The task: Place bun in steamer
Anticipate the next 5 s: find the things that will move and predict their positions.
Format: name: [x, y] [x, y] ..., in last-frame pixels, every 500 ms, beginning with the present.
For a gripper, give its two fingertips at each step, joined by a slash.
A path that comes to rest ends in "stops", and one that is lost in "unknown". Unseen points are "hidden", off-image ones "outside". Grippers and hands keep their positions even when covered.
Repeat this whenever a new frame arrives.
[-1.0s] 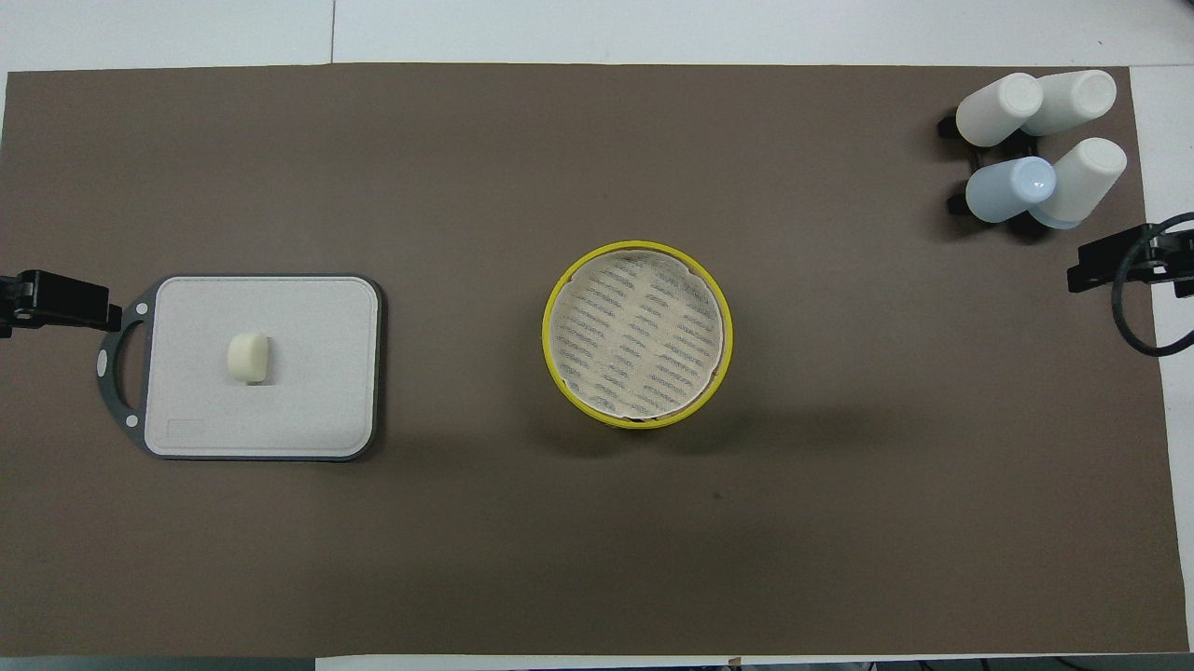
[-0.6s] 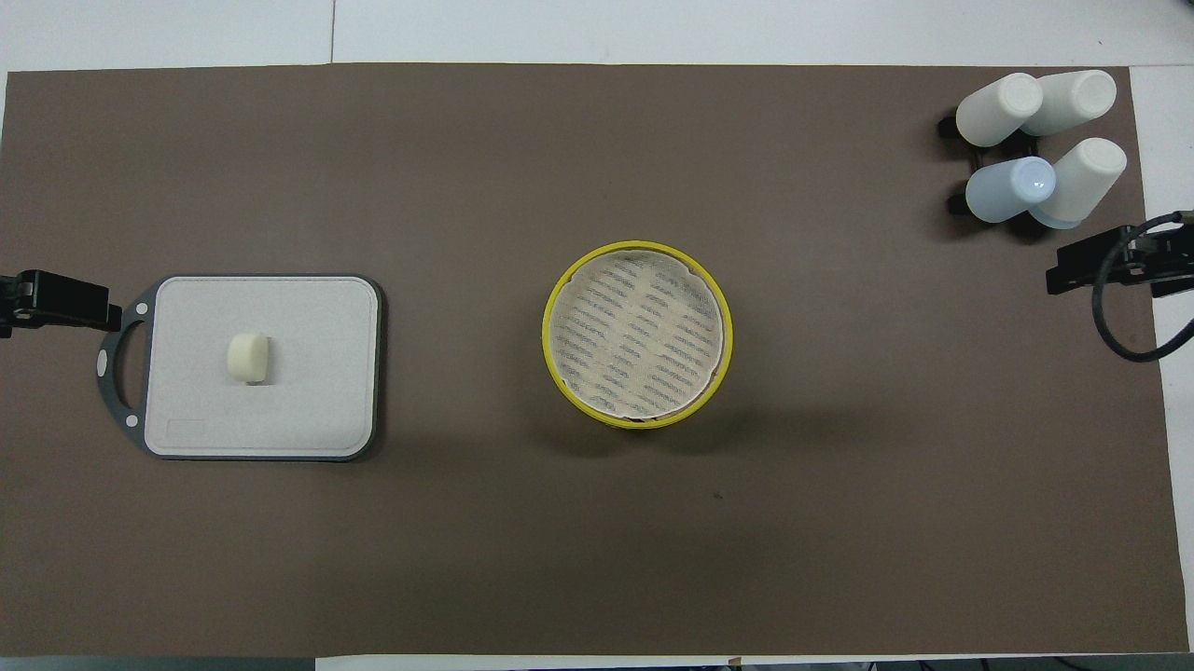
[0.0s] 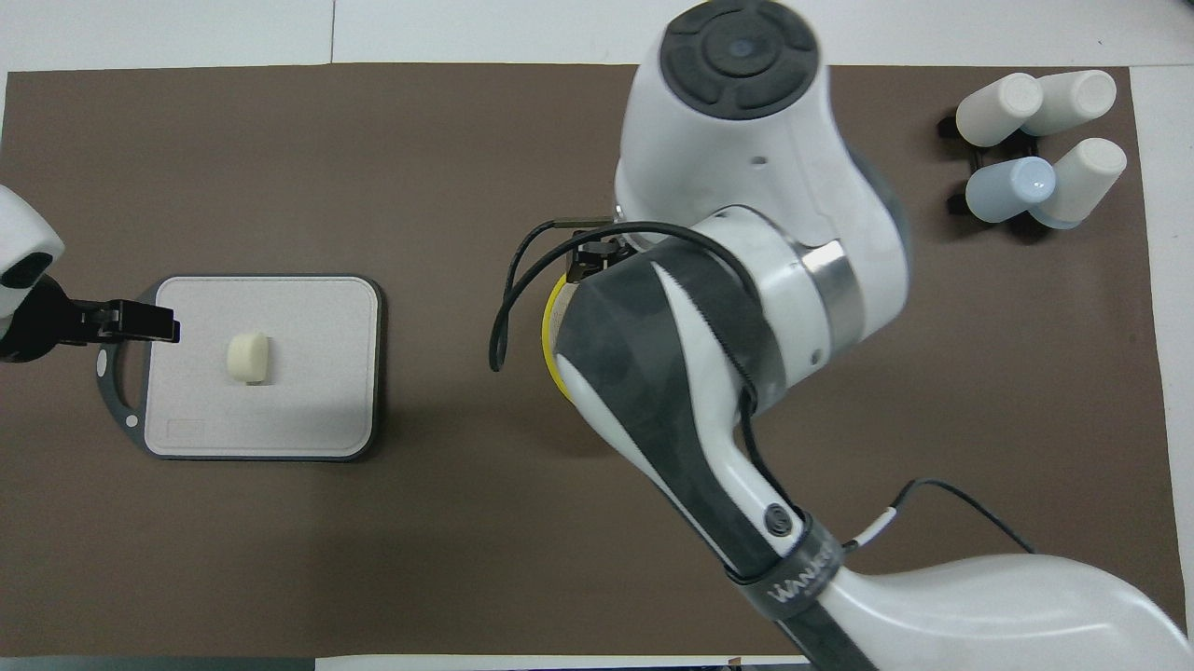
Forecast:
small white bun: [248, 358] [248, 358] [248, 358] [247, 357] [243, 341] [300, 289] hidden hidden hidden [618, 335] hidden
yellow-rimmed woven steamer lid: [638, 334] [638, 334] [638, 334] [638, 334] [670, 327] [881, 279] [1029, 274] [1034, 286] [996, 288] [812, 299] [652, 333]
robot's left gripper: [168, 329]/[81, 334] [249, 362]/[180, 364] [268, 351]/[201, 351] [261, 352]/[232, 352] [242, 343]/[225, 343] [329, 272]/[308, 278] [583, 307]/[565, 313] [630, 331]/[608, 334] [632, 316]/[564, 330] [436, 276]/[353, 304] [186, 290]/[89, 305]
robot's right gripper: [694, 283]/[604, 282] [573, 323]/[495, 327] [570, 326]/[504, 328] [564, 352]/[523, 354] [557, 350]/[550, 351] [765, 288]/[756, 289] [965, 292]/[957, 294] [975, 311]/[968, 313] [939, 307]/[931, 309] [707, 303]/[699, 303] [569, 342]/[561, 343]

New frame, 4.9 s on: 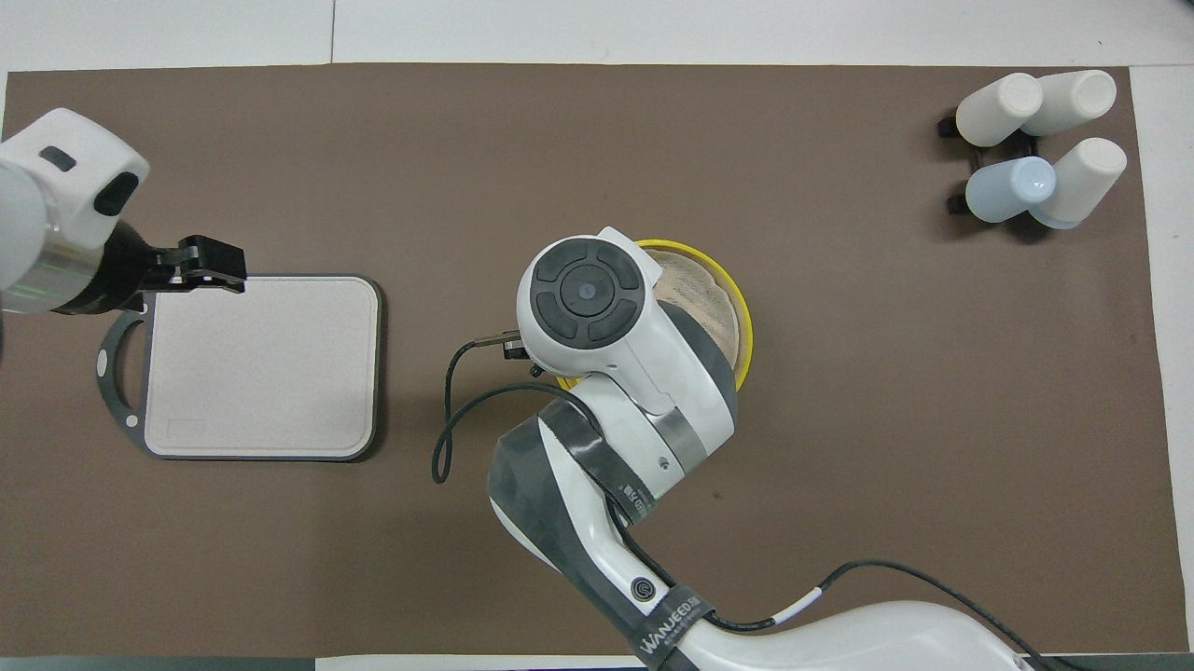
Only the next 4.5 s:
robot's left gripper: [235, 279]/[142, 298] [132, 316]/[32, 326] [138, 330]/[38, 340] [151, 305]/[55, 315] [144, 295]/[46, 305] [132, 292]/[33, 303] stops
robot's right gripper: [569, 344]/[562, 345] [566, 337]/[559, 338] [558, 344]/[551, 344] [550, 344]/[543, 345] [567, 344]/[533, 350] [659, 317]/[581, 321] [1005, 300]/[911, 299] [1043, 331]/[945, 331] [1044, 313]/[948, 312] [1095, 304]/[999, 304]

